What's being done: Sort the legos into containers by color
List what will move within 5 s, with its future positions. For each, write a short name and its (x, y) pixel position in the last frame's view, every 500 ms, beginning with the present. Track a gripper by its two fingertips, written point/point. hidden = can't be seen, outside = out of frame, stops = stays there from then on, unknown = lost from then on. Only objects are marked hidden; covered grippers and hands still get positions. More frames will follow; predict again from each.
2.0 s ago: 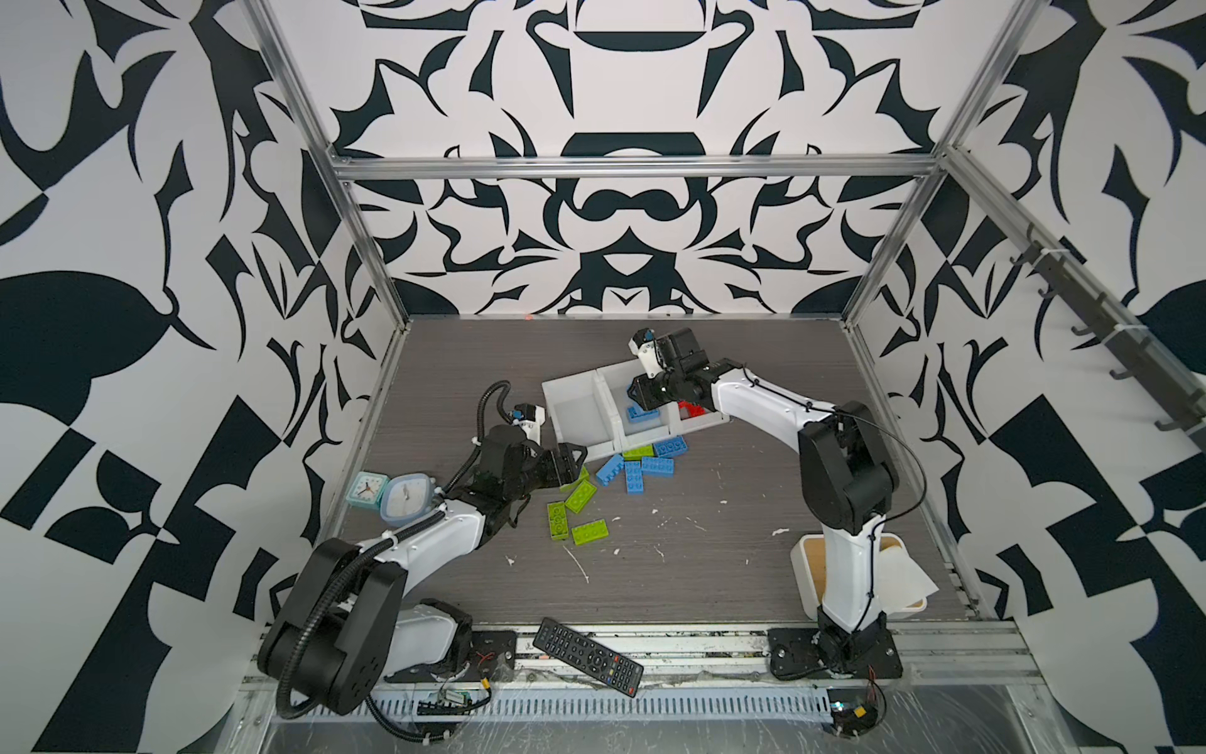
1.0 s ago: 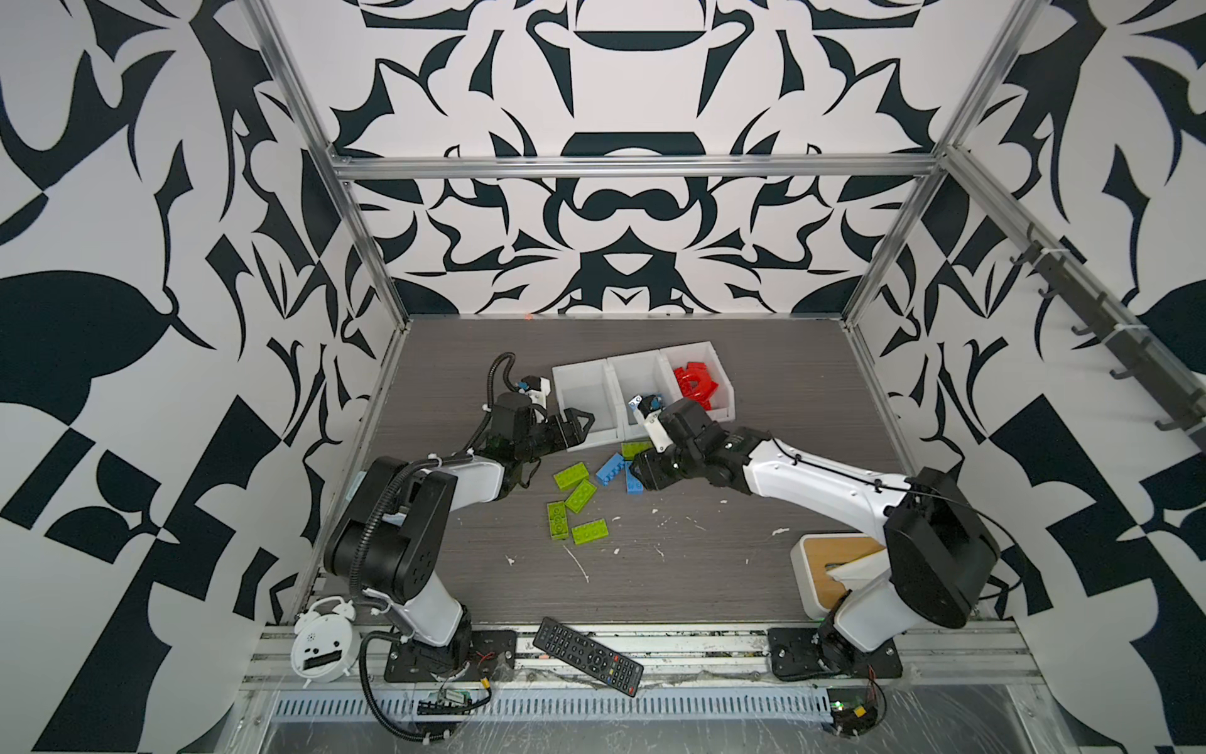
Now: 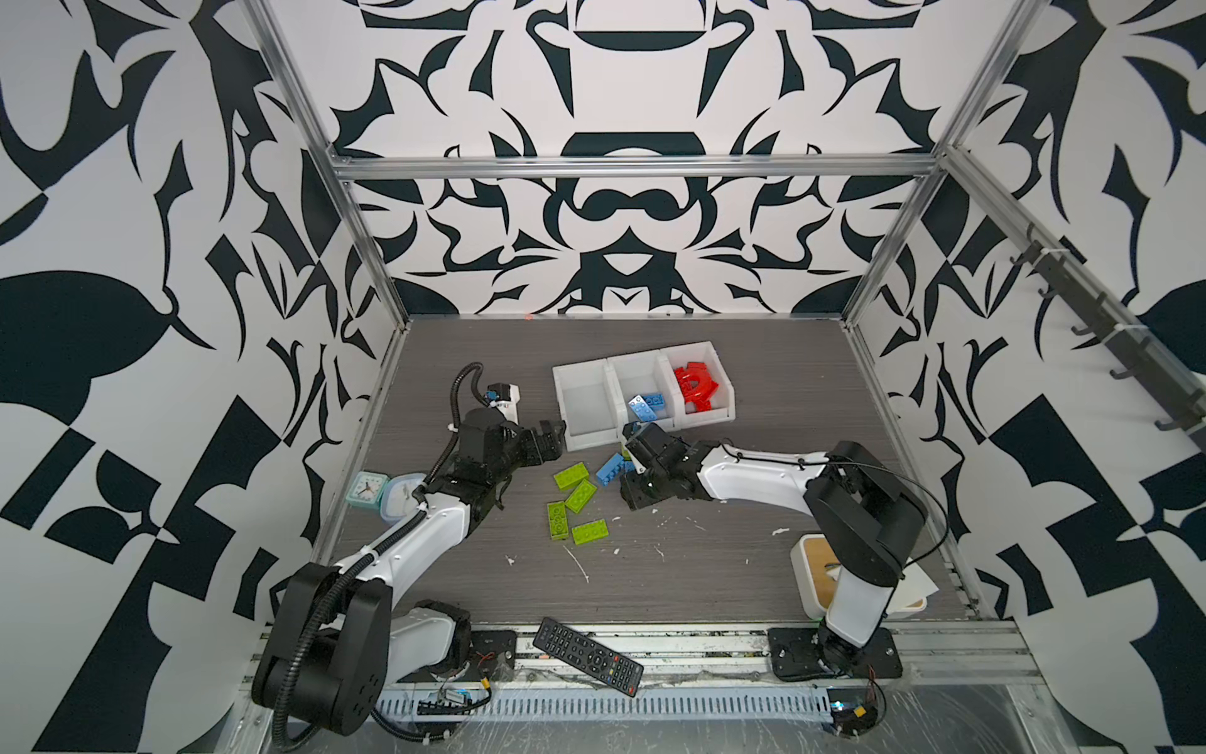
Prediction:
blue lego brick: (633, 477) (633, 477) (637, 474) (644, 452) (637, 406) (634, 388) stops
robot's right gripper: (623, 494)/(647, 485) (633, 491)/(650, 485) (639, 493)/(654, 488) (643, 469)/(657, 464) (638, 406)/(651, 403) (627, 405)/(650, 400) (611, 446)/(638, 437) (605, 470)/(633, 462) (594, 466)/(622, 458) (607, 468)/(632, 459) (615, 474)/(639, 464)

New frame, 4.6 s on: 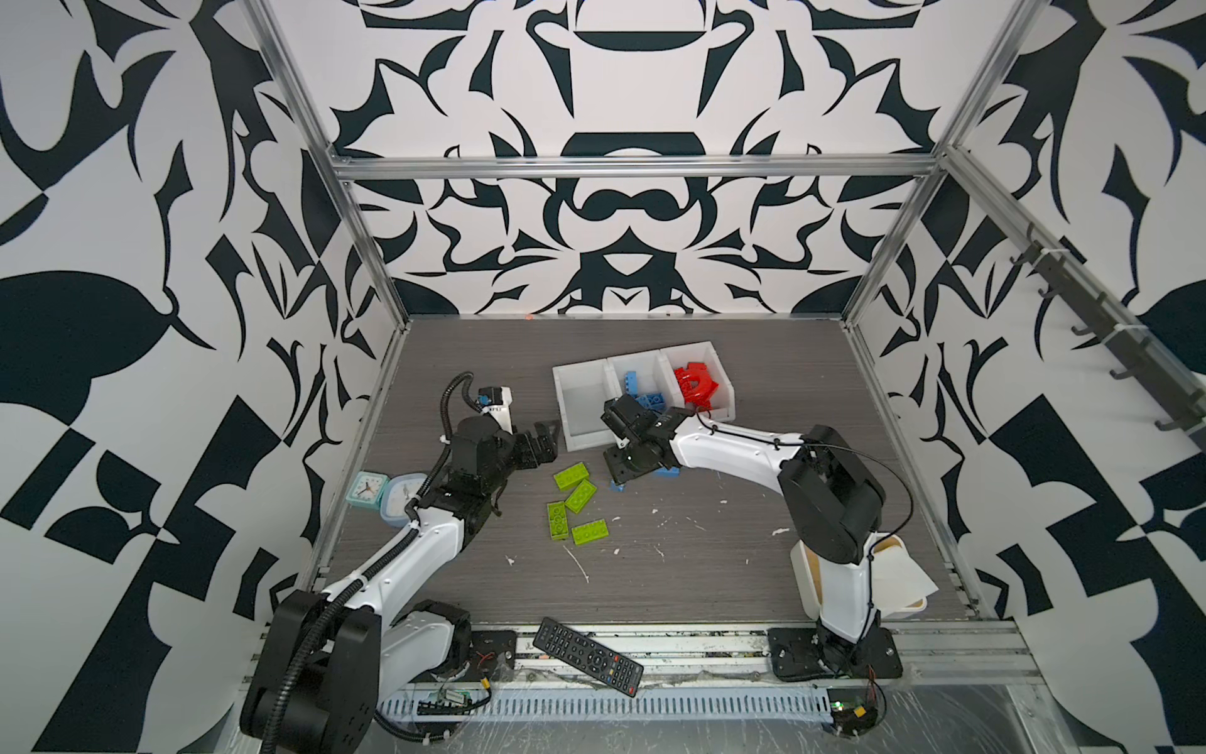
blue lego brick: (620, 475) hidden hidden hidden hidden hidden hidden (641, 387) stops
robot's right gripper: (613, 470)/(636, 460) (613, 476)/(638, 467) (608, 484)/(634, 474) (613, 484)/(631, 476) (624, 485)/(635, 481) (633, 418)/(644, 415) (636, 393)/(646, 390) (634, 393)/(662, 387) (657, 468)/(690, 458) (655, 480)/(689, 471) (644, 472)/(678, 463)

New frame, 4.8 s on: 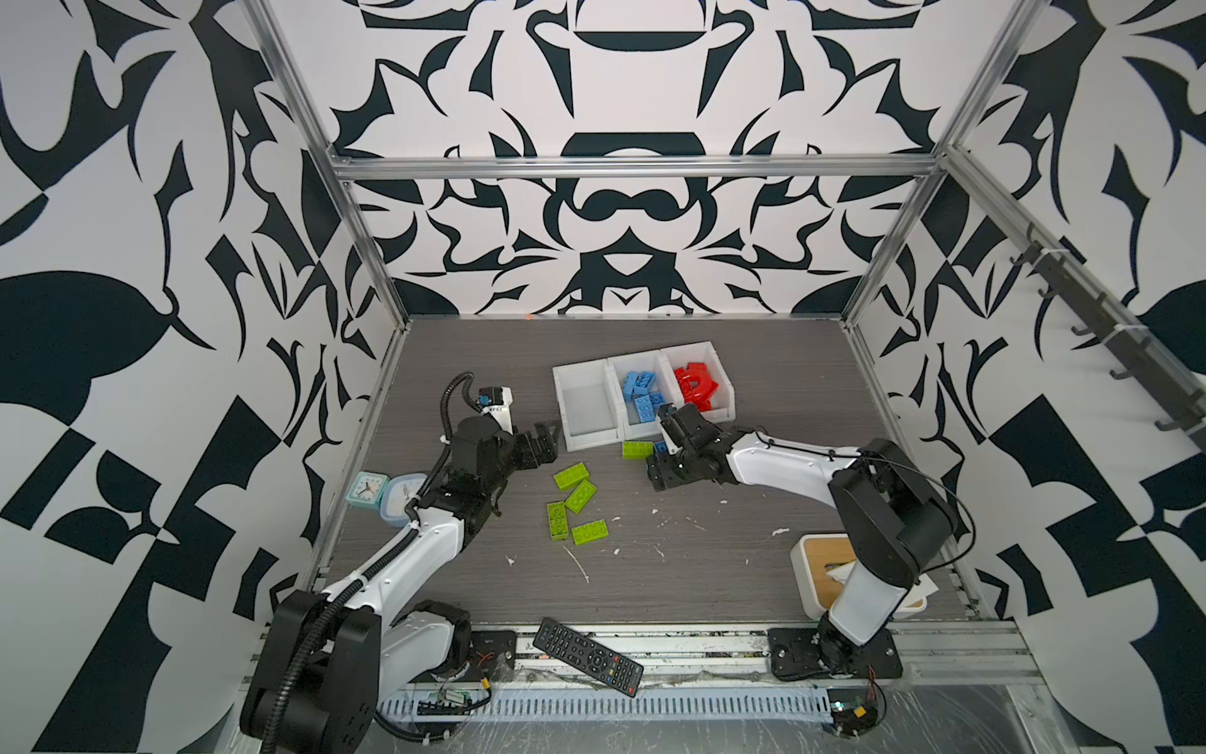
blue lego brick: (661, 466) hidden hidden hidden (649, 394) stops
robot's right gripper: (649, 475)/(683, 466) (643, 471)/(676, 461) (649, 473)/(679, 463) (652, 456)/(683, 447) (642, 386)/(671, 379) (636, 380)/(665, 374) (631, 379)/(664, 372) (658, 422)/(693, 412) (660, 450)/(694, 438) stops

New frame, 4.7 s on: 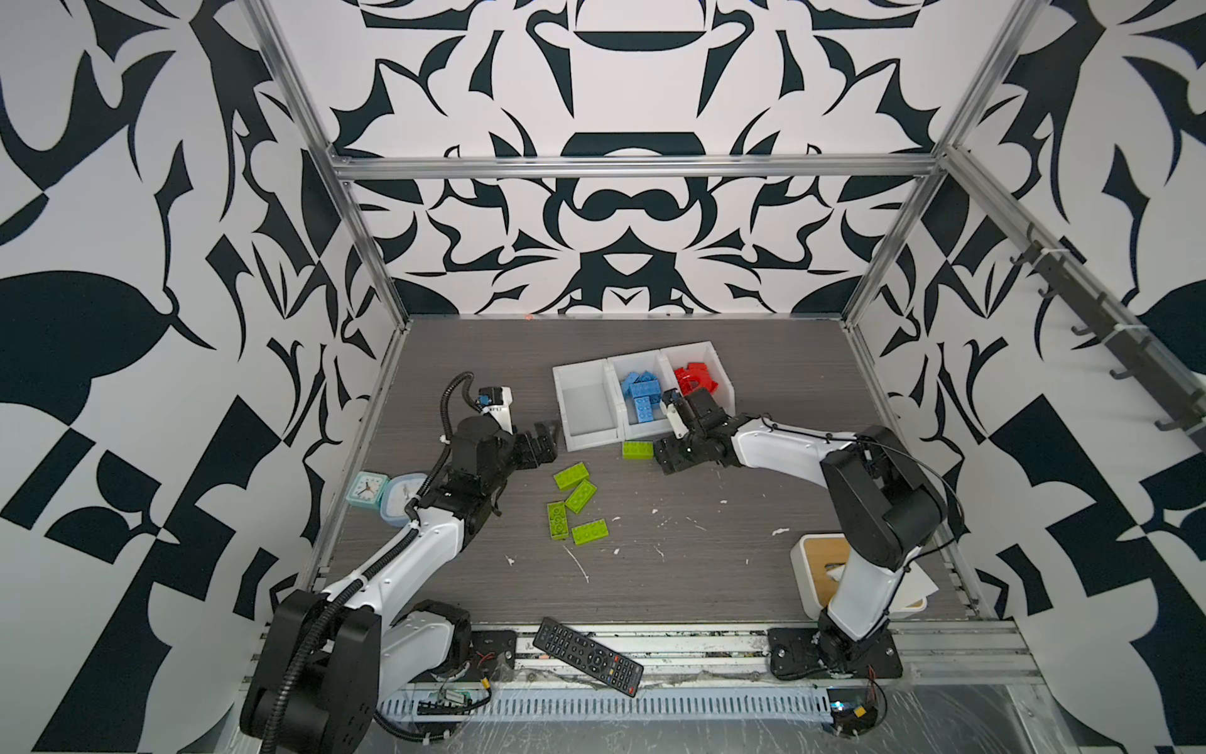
blue lego brick: hidden hidden hidden (658, 411) (647, 397) (641, 385) stops
robot's right gripper: (657, 458)/(690, 446) (656, 456)/(686, 444) (669, 464)/(696, 454) (662, 437)/(690, 428) (627, 393)/(654, 384) (624, 382)/(656, 375) (631, 409)/(667, 399) (629, 451)/(666, 440) (624, 457)/(660, 447) stops

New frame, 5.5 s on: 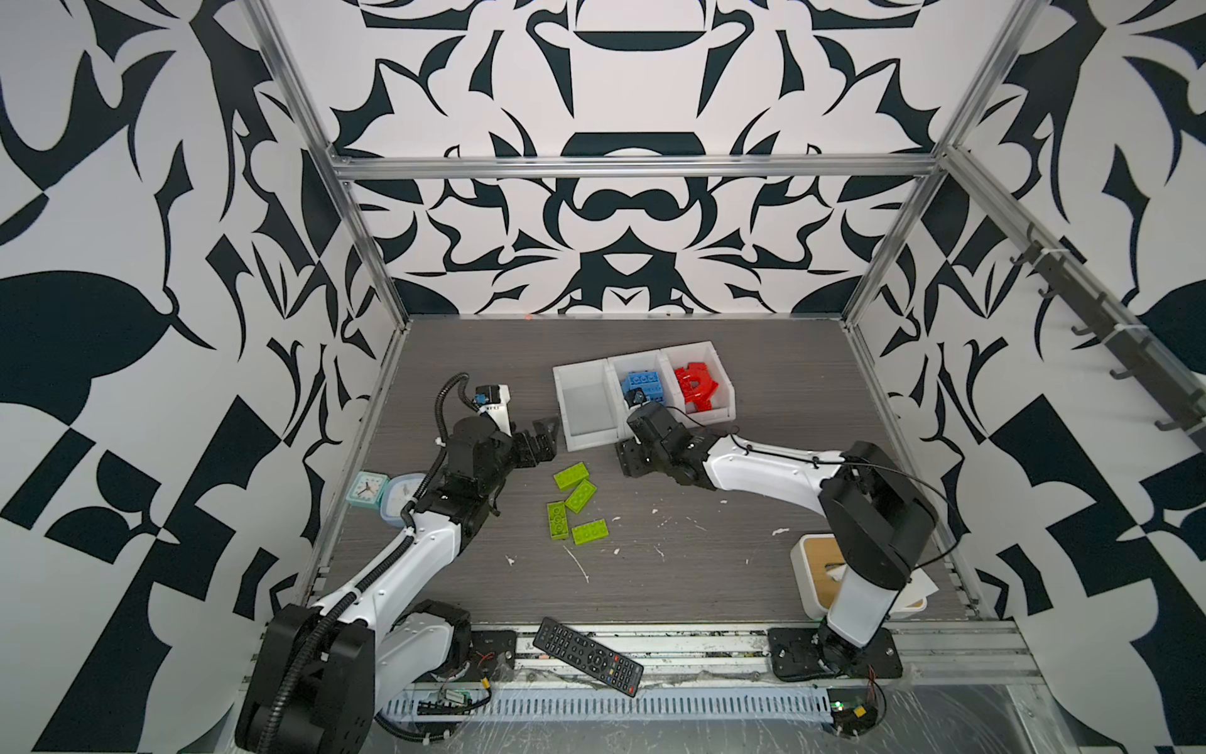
green lego brick: (558, 520) (558, 520) (558, 520) (558, 520) (558, 520) (558, 520) hidden hidden hidden hidden (590, 400)
robot's left gripper: (515, 424)/(557, 420) (514, 423)/(557, 419) (512, 427)/(555, 423) (533, 464)/(571, 463) (538, 511)/(571, 510) (539, 518)/(569, 517) (542, 516)/(569, 516) (546, 516)/(563, 516) (572, 429)/(588, 431) (583, 385)/(598, 389) (573, 382)/(607, 391)
robot's right gripper: (620, 451)/(650, 440) (582, 416)/(611, 403) (569, 420)/(602, 404) (614, 412)/(649, 393) (681, 444)/(717, 428) (687, 445)/(725, 428) (687, 447)/(725, 430) (687, 449)/(725, 432) (674, 459)/(708, 439) stops

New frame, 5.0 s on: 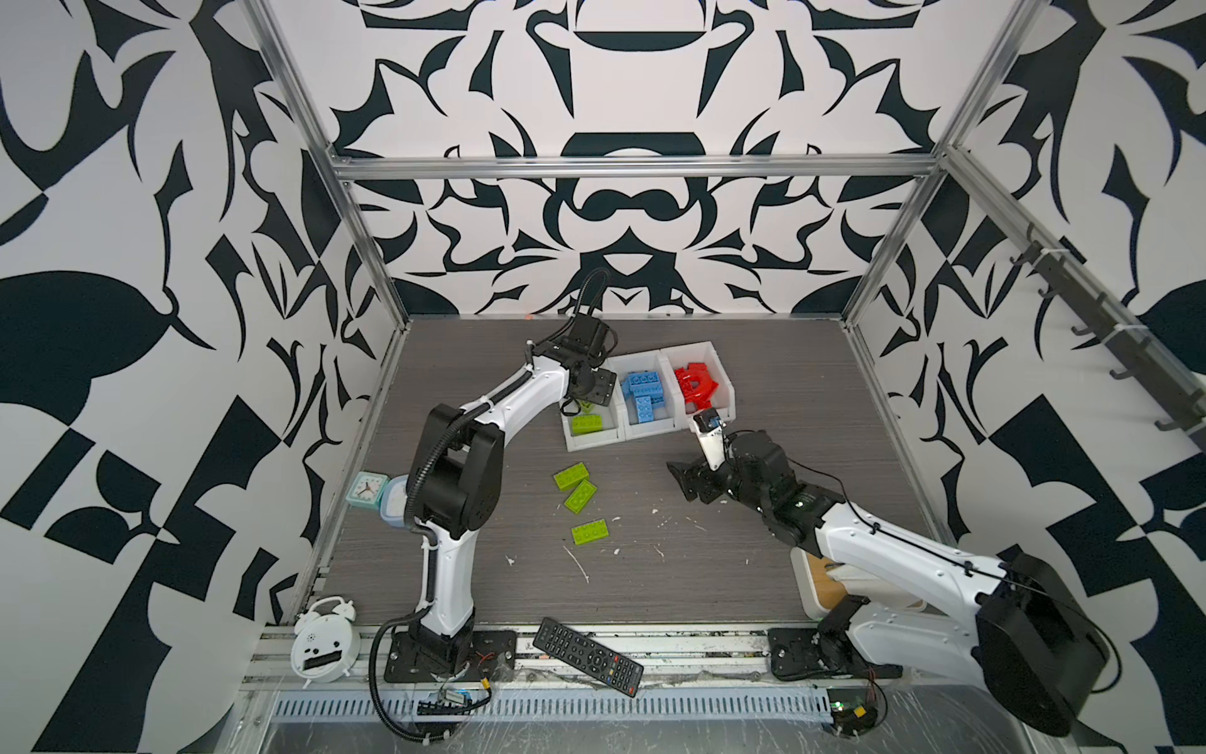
green lego brick: (590, 532) (590, 532) (590, 532) (590, 532) (590, 532) hidden hidden hidden hidden (590, 400) (586, 408)
robot's left gripper: (573, 382)/(607, 391) (573, 460)/(608, 479) (587, 510)/(617, 535) (584, 516)/(613, 540) (582, 527)/(610, 546) (577, 541)/(601, 555) (581, 540)/(598, 550) (586, 522)/(601, 530) (588, 414)/(603, 420) (586, 386)/(599, 391) (572, 388)/(602, 399)

